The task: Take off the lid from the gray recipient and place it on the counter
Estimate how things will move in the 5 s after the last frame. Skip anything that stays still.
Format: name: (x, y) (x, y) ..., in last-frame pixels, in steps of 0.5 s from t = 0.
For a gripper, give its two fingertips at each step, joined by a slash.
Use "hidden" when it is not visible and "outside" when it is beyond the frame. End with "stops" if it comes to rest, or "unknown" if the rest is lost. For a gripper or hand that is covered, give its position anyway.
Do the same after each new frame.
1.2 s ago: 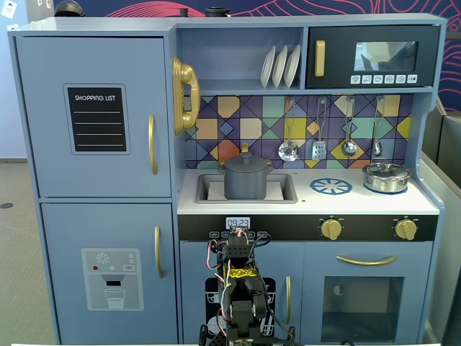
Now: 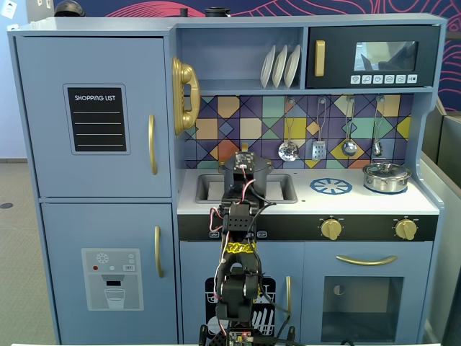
gray pot lid: (246, 162) (246, 162) (246, 162) (246, 162) (244, 160) (241, 156) (271, 154) (308, 165) (320, 184) (322, 193) (322, 195)
black robot gripper: (241, 177)/(249, 177) (239, 166)/(256, 164) (239, 160)/(258, 159) (240, 158)/(255, 157) (239, 155)/(250, 155) (237, 150)/(246, 150) (266, 147)/(275, 149) (304, 159)/(313, 161) (317, 177)/(325, 179) (319, 186)/(328, 188) (317, 185)/(328, 186)

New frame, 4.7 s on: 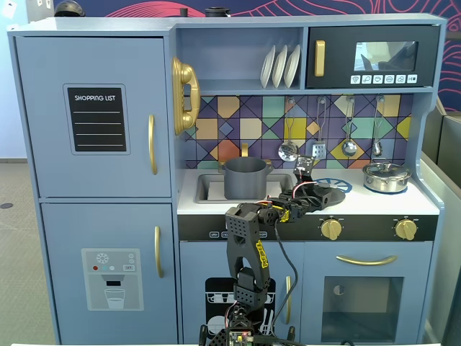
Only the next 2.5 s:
black robot gripper: (319, 187)/(328, 190) (316, 183)/(328, 183) (313, 179)/(329, 176) (289, 181)/(302, 179) (249, 213)/(255, 213) (237, 240)/(242, 240)

